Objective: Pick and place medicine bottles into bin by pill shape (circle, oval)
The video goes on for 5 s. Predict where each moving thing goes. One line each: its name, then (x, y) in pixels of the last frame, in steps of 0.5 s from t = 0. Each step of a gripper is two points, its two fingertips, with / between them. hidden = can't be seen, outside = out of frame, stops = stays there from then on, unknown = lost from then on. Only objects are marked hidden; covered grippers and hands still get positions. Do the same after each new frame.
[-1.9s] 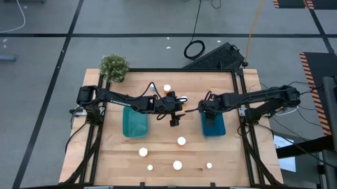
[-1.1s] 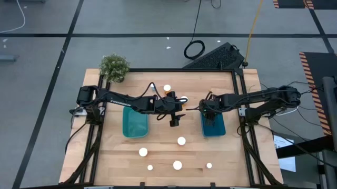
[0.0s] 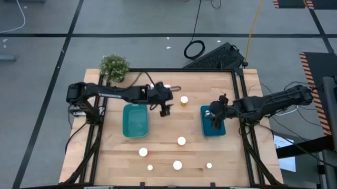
small blue bottle with white cap: (153, 88) hidden hidden hidden hidden hidden hidden (162, 102) (165, 111) (167, 113) (168, 114)
robot's left gripper: (170, 93)/(172, 103) (156, 80)/(157, 89) (153, 80)/(154, 88) (153, 79)/(154, 88) (153, 82)/(153, 88) (153, 83)/(153, 87) (151, 85)/(151, 88) (159, 94)/(160, 98) (166, 108)/(166, 113) (168, 111)/(168, 116) (168, 111)/(168, 116)
robot's right gripper: (207, 117)/(209, 110) (208, 120)/(209, 112) (207, 117)/(208, 109) (206, 118)/(208, 110) (206, 118)/(207, 110) (206, 118)/(208, 110) (198, 118)/(199, 110) (183, 113)/(185, 105) (171, 118)/(173, 109) (170, 119)/(171, 112) (170, 117)/(170, 114)

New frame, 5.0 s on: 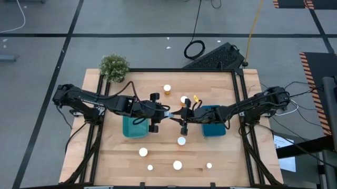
small blue bottle with white cap: (168, 114) (170, 115) (180, 113) (187, 108) (186, 109) (186, 109) (186, 110) (185, 109) (182, 107) (178, 105) (176, 107)
robot's left gripper: (168, 111)/(168, 116) (169, 107)/(169, 118) (166, 103)/(167, 115) (179, 103)/(180, 114) (185, 105)/(187, 116) (186, 109)/(187, 115) (187, 109)/(187, 116) (187, 110)/(187, 115) (186, 110)/(186, 114) (177, 104)/(177, 108) (173, 106)/(173, 110)
robot's right gripper: (170, 117)/(170, 114) (171, 117)/(172, 114) (181, 116)/(181, 112) (186, 112)/(187, 108) (184, 113)/(184, 109) (183, 113)/(184, 109) (183, 113)/(184, 109) (183, 113)/(184, 109) (188, 119)/(189, 108) (188, 112)/(190, 103) (175, 111)/(177, 103)

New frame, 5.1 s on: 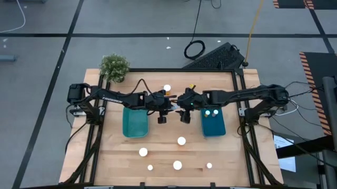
robot's left gripper: (173, 106)/(173, 110) (173, 106)/(174, 110) (173, 106)/(174, 110) (174, 106)/(174, 110) (174, 106)/(174, 110) (175, 109)/(174, 118) stops
robot's right gripper: (175, 111)/(177, 103) (176, 110)/(177, 103) (175, 109)/(176, 105) (175, 110)/(176, 104) (175, 109)/(176, 105) (182, 114)/(182, 110) (206, 120)/(207, 116) (215, 120)/(217, 116) stops

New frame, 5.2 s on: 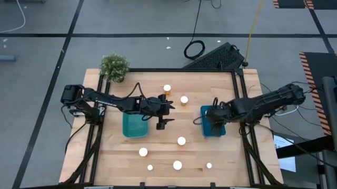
small yellow bottle with white cap: (150, 167) (150, 167) (150, 167) (150, 167) hidden hidden hidden hidden hidden (159, 148) (165, 140)
robot's left gripper: (175, 108)/(175, 119) (175, 109)/(174, 120) (172, 118)/(171, 129) (157, 145)/(155, 158) (150, 162)/(147, 174) (153, 162)/(149, 174) (153, 162)/(151, 171) (152, 165)/(150, 170) (152, 165)/(150, 170) (158, 155)/(156, 160) (166, 135)/(166, 141)
robot's right gripper: (212, 125)/(215, 119) (213, 146)/(216, 139) (212, 161)/(212, 153) (204, 155)/(205, 147) (201, 155)/(201, 147) (200, 156)/(200, 148) (200, 156)/(200, 148) (200, 156)/(200, 148) (199, 157)/(199, 148) (188, 150)/(189, 142) (170, 144)/(172, 134)

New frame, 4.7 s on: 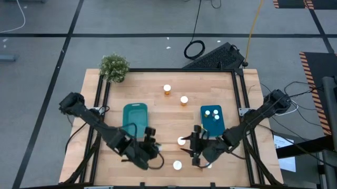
small yellow bottle with white cap: (159, 148) (167, 137) (168, 136) (169, 137) (174, 138) (179, 139) (181, 134) (183, 130) stops
robot's left gripper: (162, 144)/(160, 149) (168, 133)/(167, 139) (168, 133)/(168, 138) (169, 130)/(169, 139) (162, 121)/(164, 134) (174, 128)/(175, 140) (181, 126)/(182, 137) (184, 125)/(184, 136) (184, 127)/(184, 135) stops
robot's right gripper: (181, 148)/(182, 140) (168, 142)/(170, 132) (168, 139)/(169, 133) (168, 138)/(169, 134) (174, 141)/(174, 137) (178, 141)/(179, 136) (182, 134)/(182, 130) (181, 133)/(181, 129) stops

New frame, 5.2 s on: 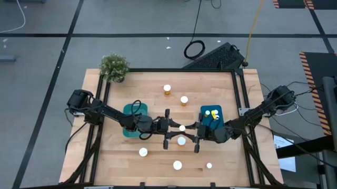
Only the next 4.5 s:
small yellow bottle with white cap: (182, 129) (182, 127) (181, 122) (180, 121) (180, 121) (187, 119) (194, 117) hidden hidden hidden
robot's left gripper: (185, 128)/(185, 133) (185, 125)/(185, 130) (182, 120)/(183, 125) (181, 119)/(182, 123) (181, 119)/(181, 123) (181, 118)/(181, 124) (181, 117)/(182, 128) stops
robot's right gripper: (180, 132)/(181, 127) (185, 134)/(187, 124) (184, 127)/(186, 118) (177, 124)/(180, 115) (178, 123)/(180, 118) (179, 123)/(180, 119) (192, 122)/(193, 118) (208, 120)/(210, 117) stops

